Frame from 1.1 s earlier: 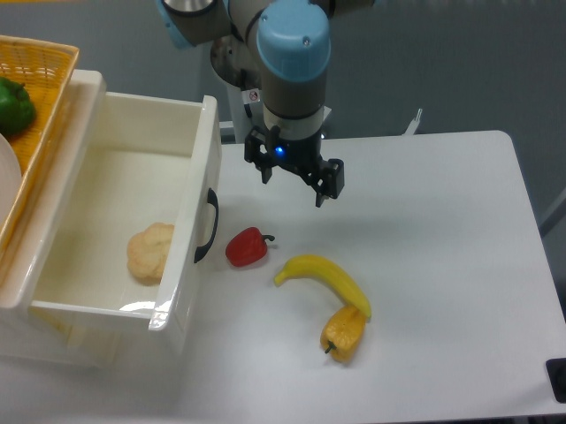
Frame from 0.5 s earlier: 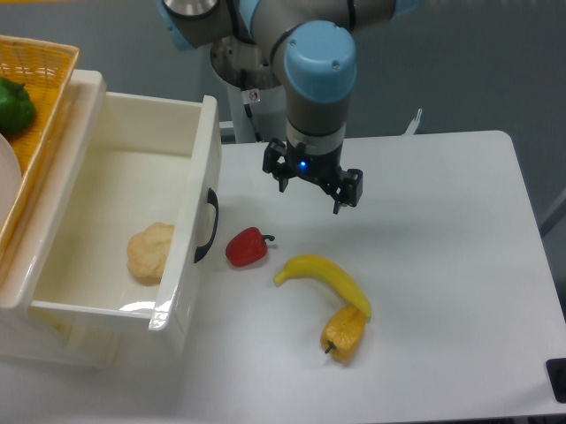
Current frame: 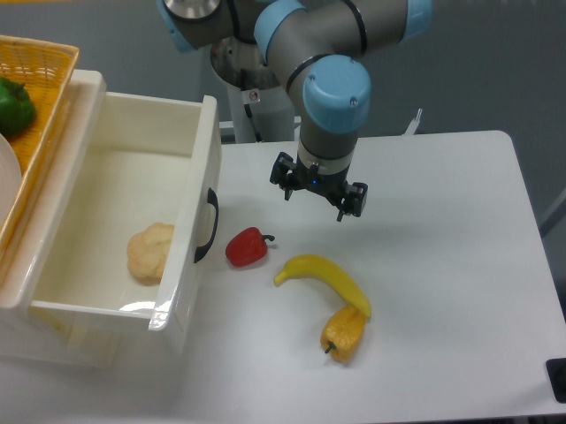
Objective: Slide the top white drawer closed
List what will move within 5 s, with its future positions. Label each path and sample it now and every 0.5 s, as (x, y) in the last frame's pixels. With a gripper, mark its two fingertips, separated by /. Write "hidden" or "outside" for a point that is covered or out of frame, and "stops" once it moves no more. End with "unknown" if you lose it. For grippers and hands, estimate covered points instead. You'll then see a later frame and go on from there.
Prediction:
top white drawer: (126, 218) (126, 218) (126, 218) (126, 218) (126, 218) (126, 218) (126, 218) (124, 217) (118, 217) (107, 216) (94, 215)
round bread roll: (154, 253) (154, 253) (154, 253) (154, 253) (154, 253) (154, 253) (153, 252) (152, 251) (145, 251) (134, 251) (121, 250)
gripper: (338, 216)/(291, 197) (340, 220)/(294, 201) (337, 224)/(292, 206) (319, 251)/(271, 242) (308, 258)/(261, 248) (294, 262)/(247, 250) (285, 263)/(238, 250) (276, 263)/(229, 249) (271, 263)/(225, 248) (262, 261)/(215, 246) (250, 261)/(203, 244)

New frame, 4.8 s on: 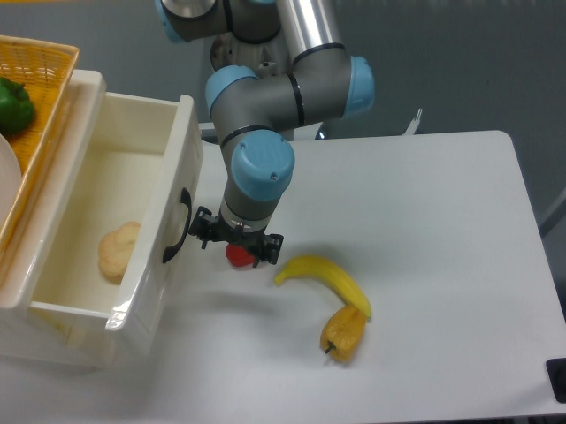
top white drawer: (98, 216) (84, 213) (71, 211) (58, 209) (49, 208) (43, 208) (38, 207) (34, 207) stops
round bread roll: (125, 251) (112, 250) (98, 248) hidden hidden hidden hidden hidden hidden hidden hidden
gripper: (255, 261)/(208, 244) (241, 261)/(195, 243) (228, 259)/(182, 239) (209, 257)/(164, 235) (203, 256)/(158, 233) (195, 254)/(150, 231) (192, 254)/(147, 230) (187, 253)/(143, 229) (186, 253)/(141, 228) (202, 257)/(157, 234) (237, 262)/(189, 242)

